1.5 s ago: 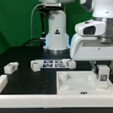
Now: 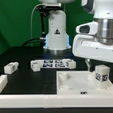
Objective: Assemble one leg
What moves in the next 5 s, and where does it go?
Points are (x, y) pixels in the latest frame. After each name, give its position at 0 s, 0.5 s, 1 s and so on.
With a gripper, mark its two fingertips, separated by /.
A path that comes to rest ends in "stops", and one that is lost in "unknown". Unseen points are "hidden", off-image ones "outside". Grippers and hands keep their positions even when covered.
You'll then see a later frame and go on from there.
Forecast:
gripper: (94, 72)/outside (93, 74)/outside (93, 75)/(111, 73) (98, 74)/(107, 73) (98, 73)/(108, 75) (99, 73)/(106, 76) (98, 72)/(110, 77) (93, 72)/outside (91, 74)/(112, 74) (92, 75)/(111, 74) (97, 74)/(106, 75)

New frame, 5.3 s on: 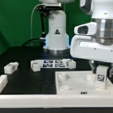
gripper: (98, 73)/(107, 75) (101, 74)/(106, 77) (99, 72)/(110, 79) (94, 74)/outside (93, 76)/outside (97, 76)/(109, 76) (99, 75)/(109, 77) (101, 75)/(108, 78) (99, 74)/(110, 80) (94, 74)/outside (92, 75)/outside

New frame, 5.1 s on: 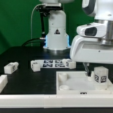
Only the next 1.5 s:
white table leg: (101, 78) (100, 78) (98, 78) (96, 78)
white square tabletop: (83, 84) (82, 83) (80, 82) (77, 81)
gripper: (91, 76)/(112, 77) (95, 76)/(106, 76) (96, 76)/(106, 76) (89, 74)/(98, 77)

